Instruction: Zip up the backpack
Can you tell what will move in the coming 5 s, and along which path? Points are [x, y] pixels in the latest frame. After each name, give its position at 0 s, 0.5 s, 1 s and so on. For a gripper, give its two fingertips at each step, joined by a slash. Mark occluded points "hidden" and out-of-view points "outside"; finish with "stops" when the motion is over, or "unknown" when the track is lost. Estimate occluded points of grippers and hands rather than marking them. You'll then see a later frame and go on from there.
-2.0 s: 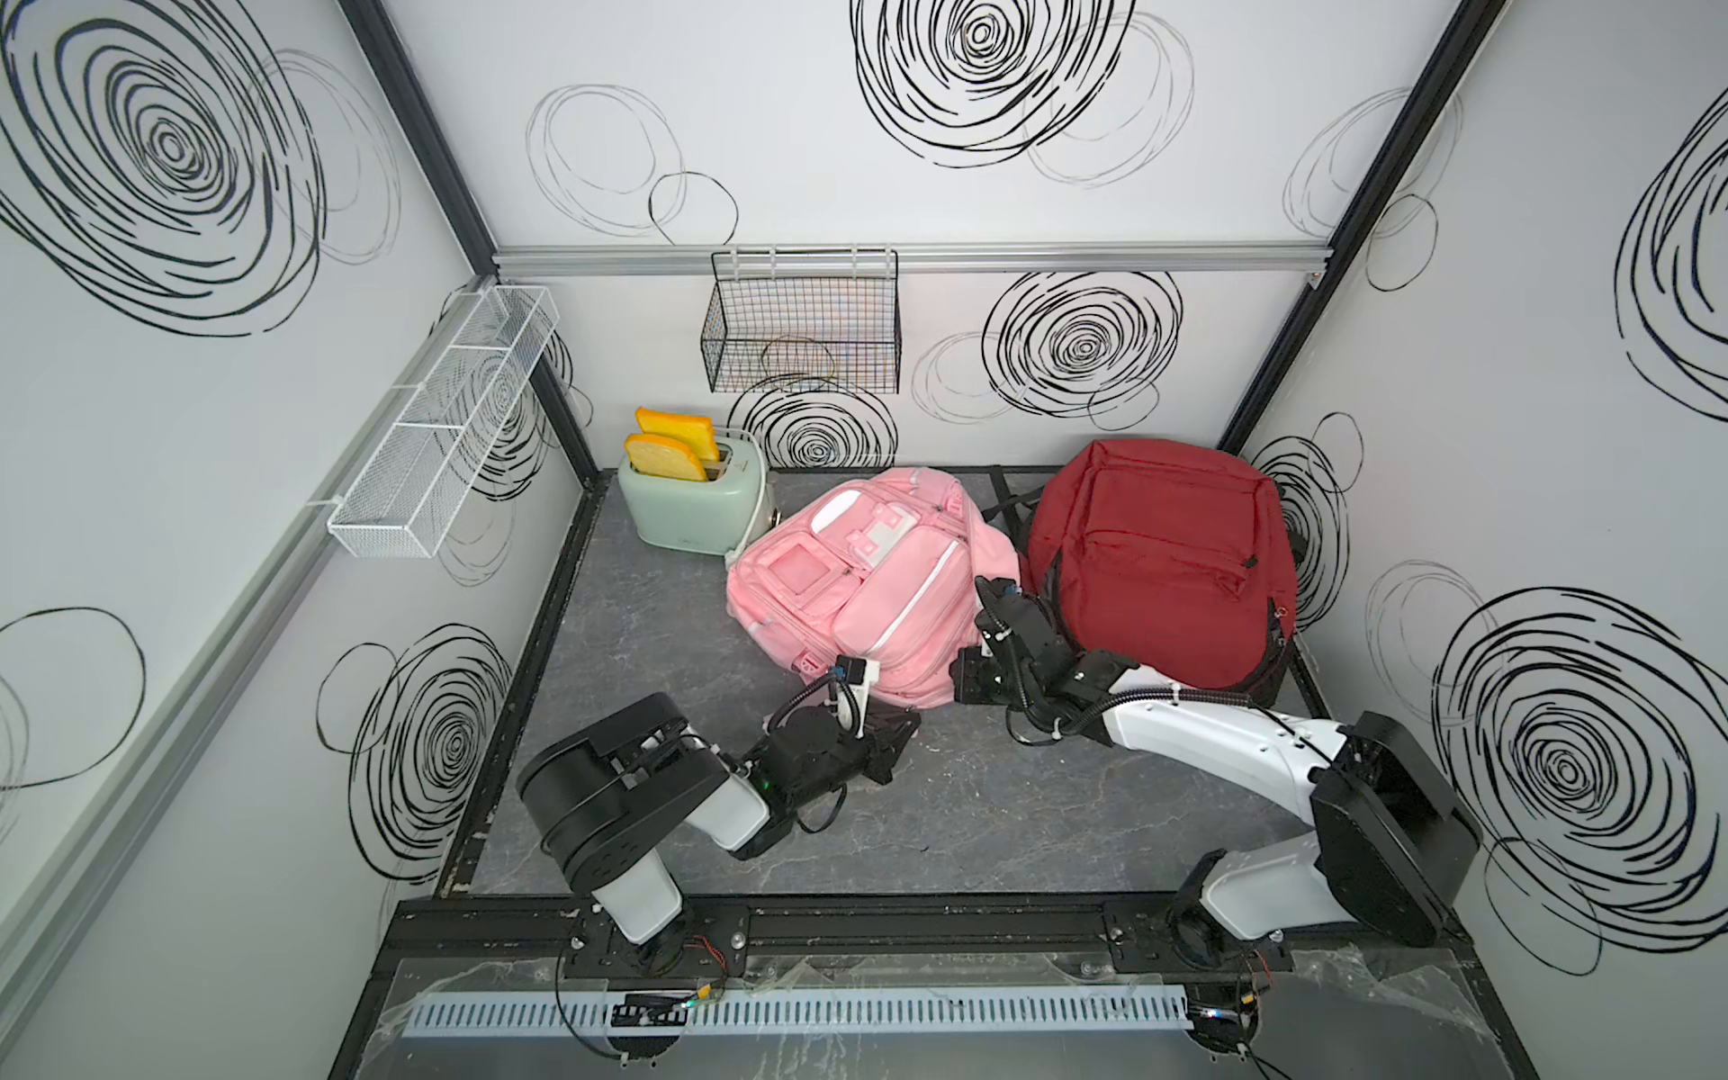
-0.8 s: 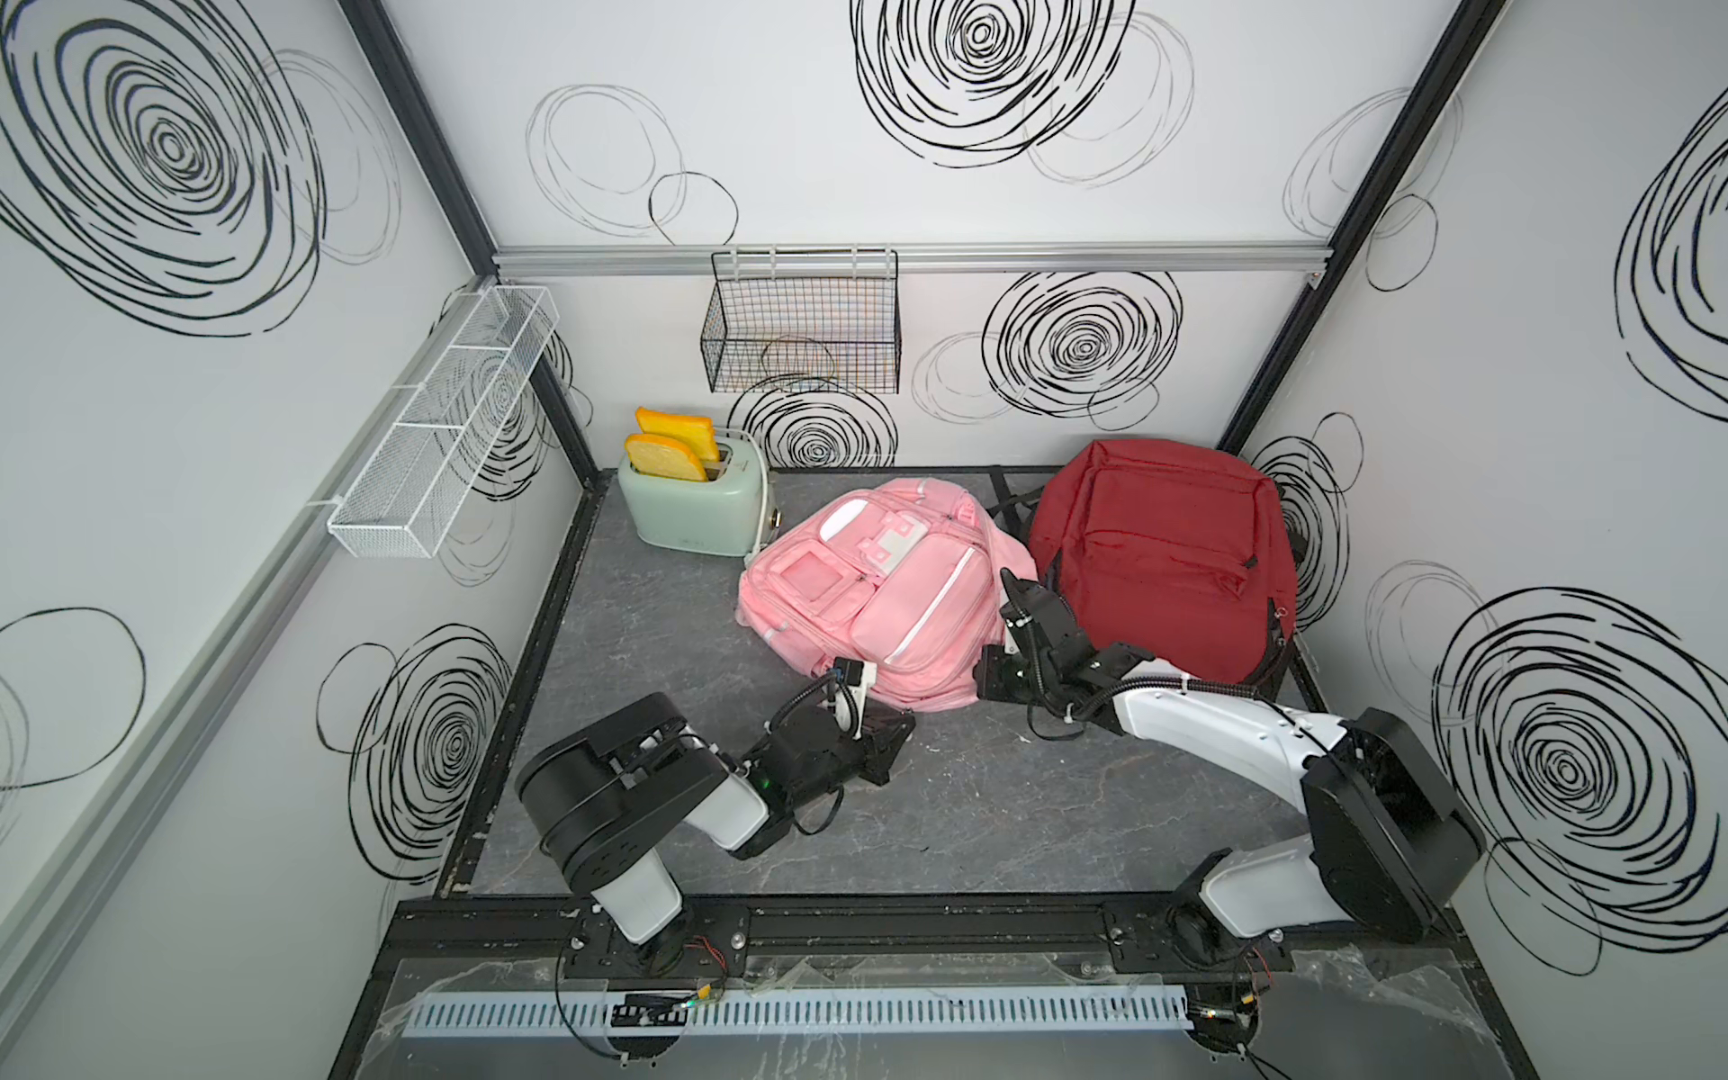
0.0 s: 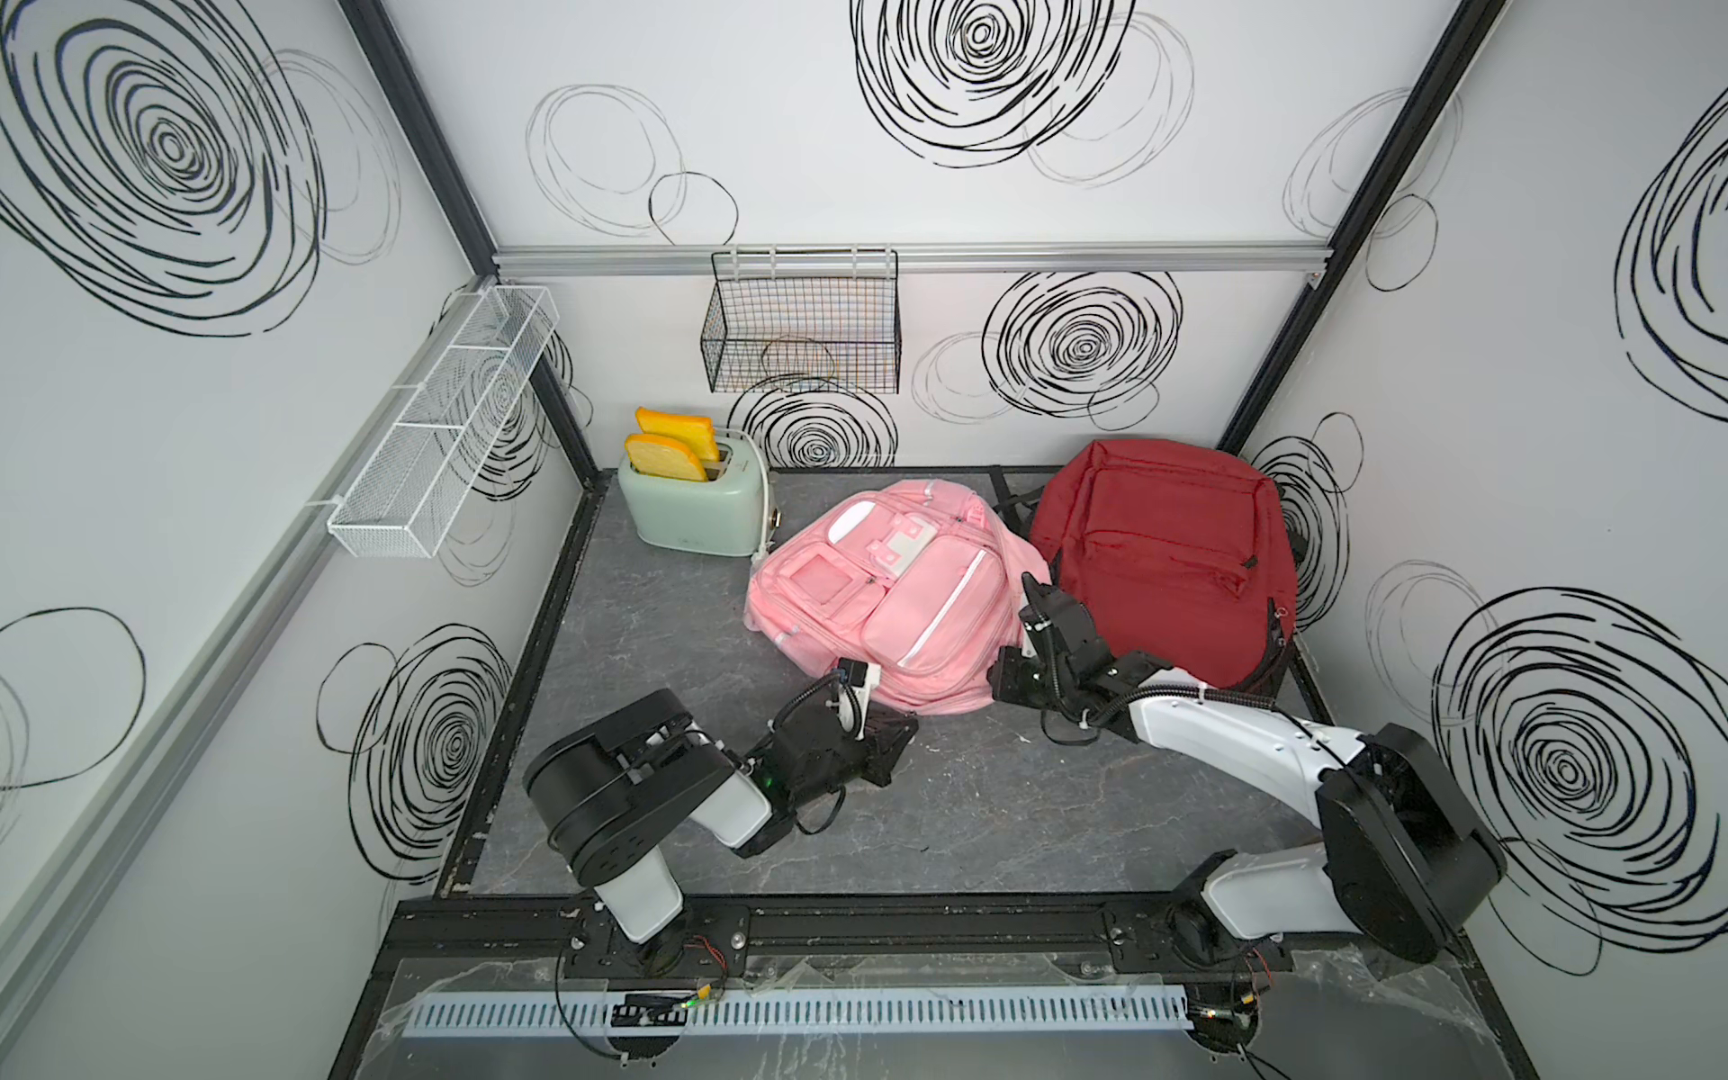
robot's right gripper: [989, 673]/[999, 675] [963, 667]/[1006, 681] [930, 700]/[975, 726] [921, 708]/[954, 734] [940, 717]/[945, 721] [944, 685]/[951, 686] [965, 676]/[973, 675] [992, 679]/[1000, 679] [988, 678]/[1023, 688] [959, 700]/[993, 729] [940, 708]/[970, 738]

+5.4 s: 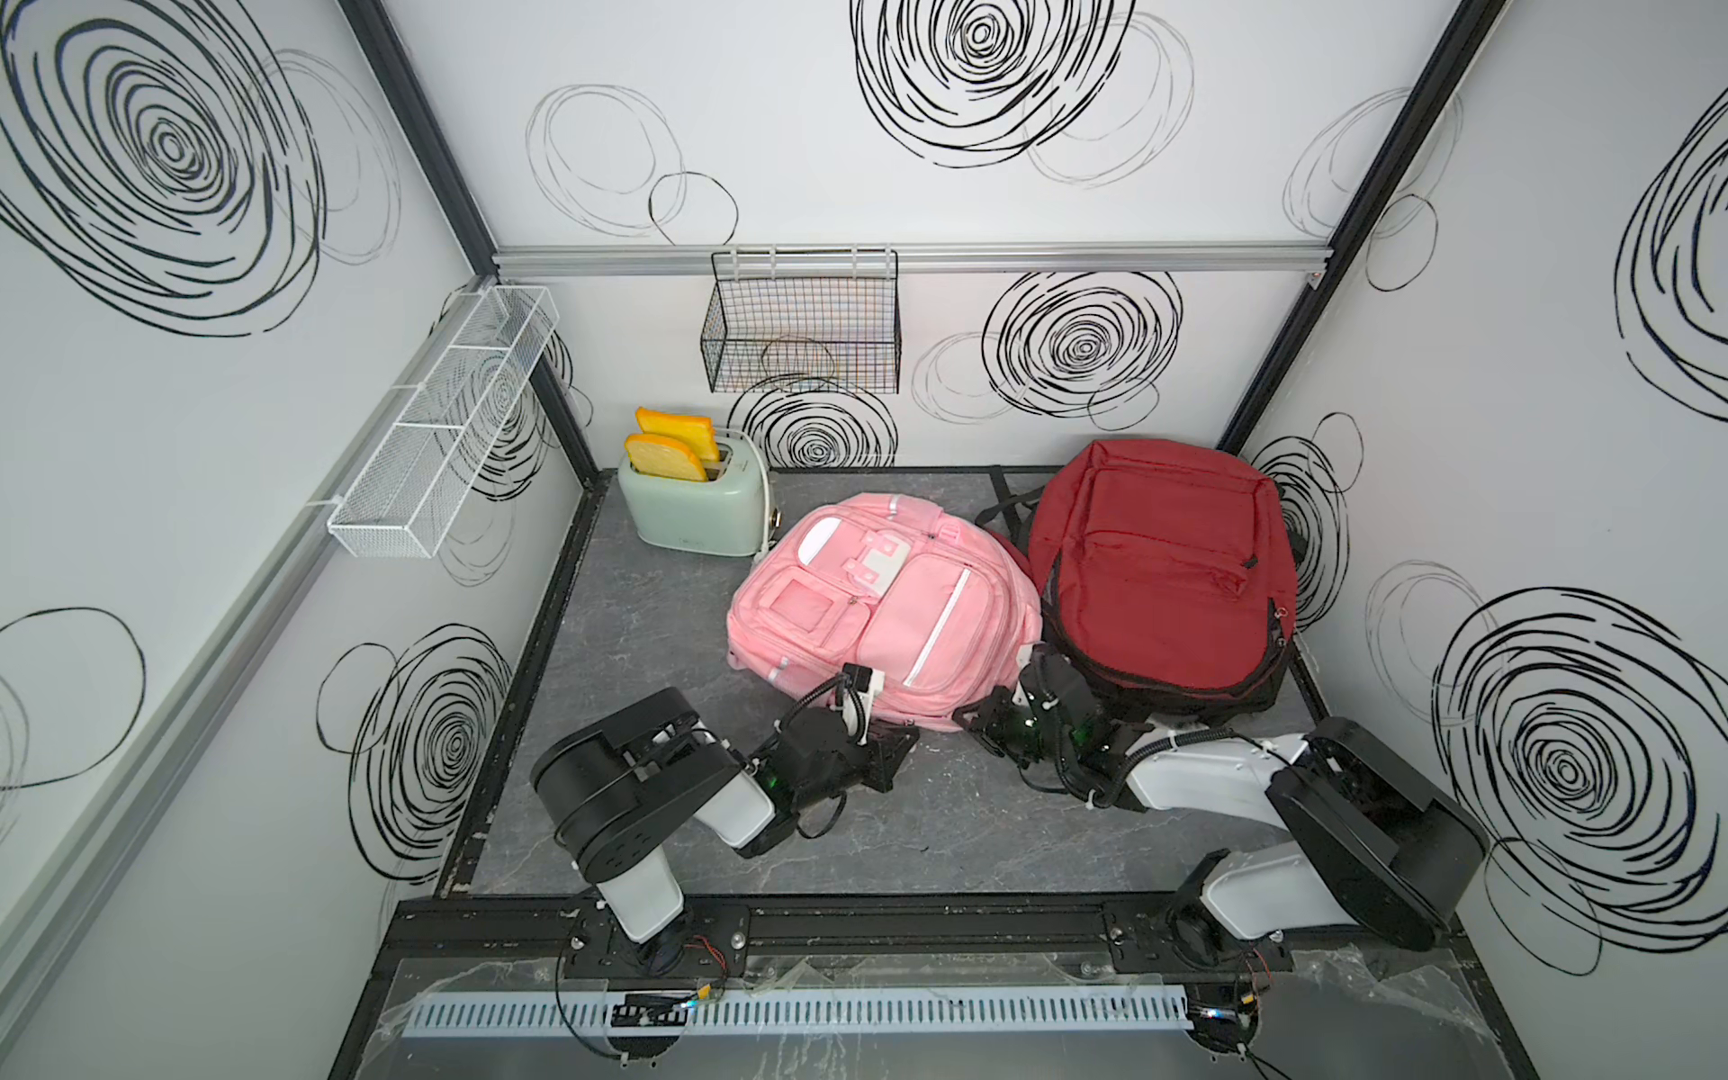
robot's right gripper: [953, 717]/[955, 719] [944, 698]/[947, 700] [953, 686]/[956, 686] [984, 674]/[988, 674] [988, 689]/[1012, 695] [959, 692]/[992, 715] [929, 706]/[960, 733] [937, 706]/[939, 708] [940, 695]/[942, 697] [944, 688]/[947, 688] [955, 687]/[958, 687]

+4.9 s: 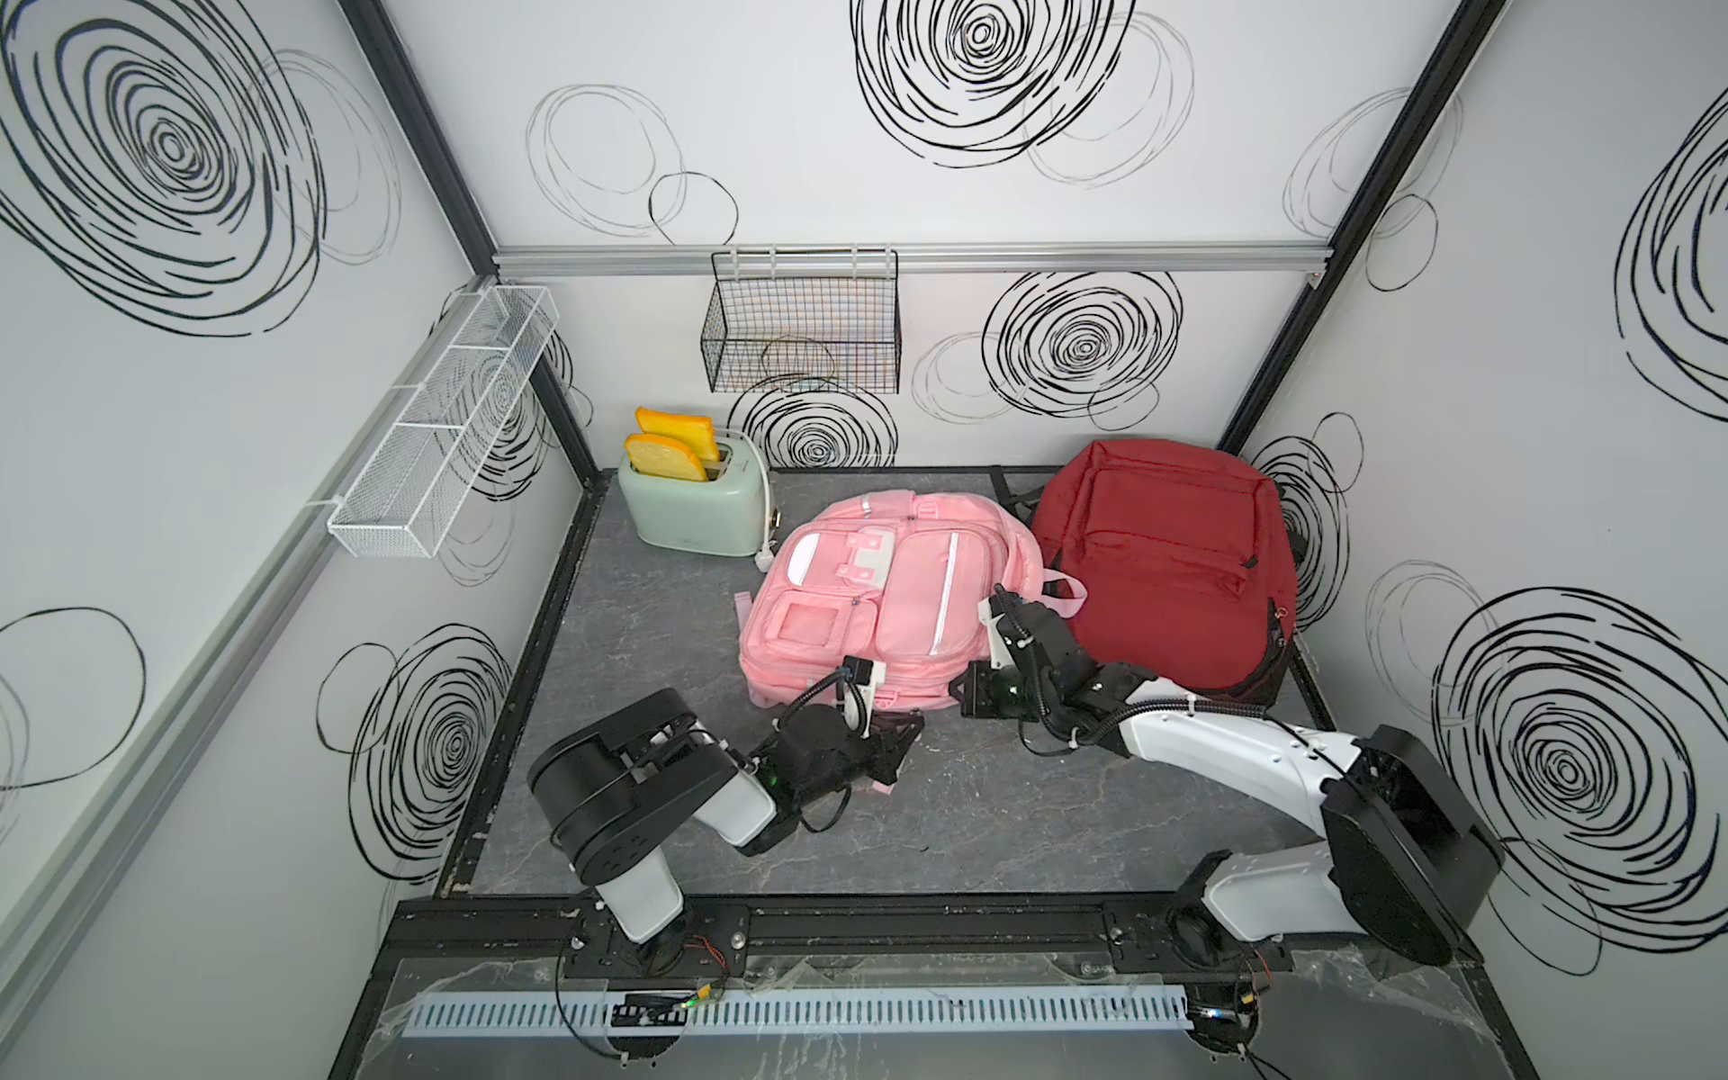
pink backpack: [891, 599] [895, 597] [899, 595] [910, 591] [930, 585] [949, 579] [962, 575] stops
robot's left gripper: [917, 719]/[921, 721] [913, 719]/[917, 720] [911, 718]/[916, 719] [903, 716]/[907, 717] [911, 710]/[915, 711] [875, 714]/[921, 719] [821, 653]/[874, 665] [731, 633]/[805, 634] [638, 615]/[720, 611] [655, 639]/[728, 640] [682, 623]/[749, 629]
robot's right gripper: [952, 687]/[955, 688] [963, 686]/[967, 686] [966, 685]/[969, 685] [976, 680]/[979, 680] [989, 675]/[992, 675] [1027, 655]/[1033, 656] [1072, 573]/[1136, 600] [1111, 597]/[1191, 598] [1124, 640]/[1198, 641] [1146, 608]/[1230, 611] [1109, 628]/[1185, 624]

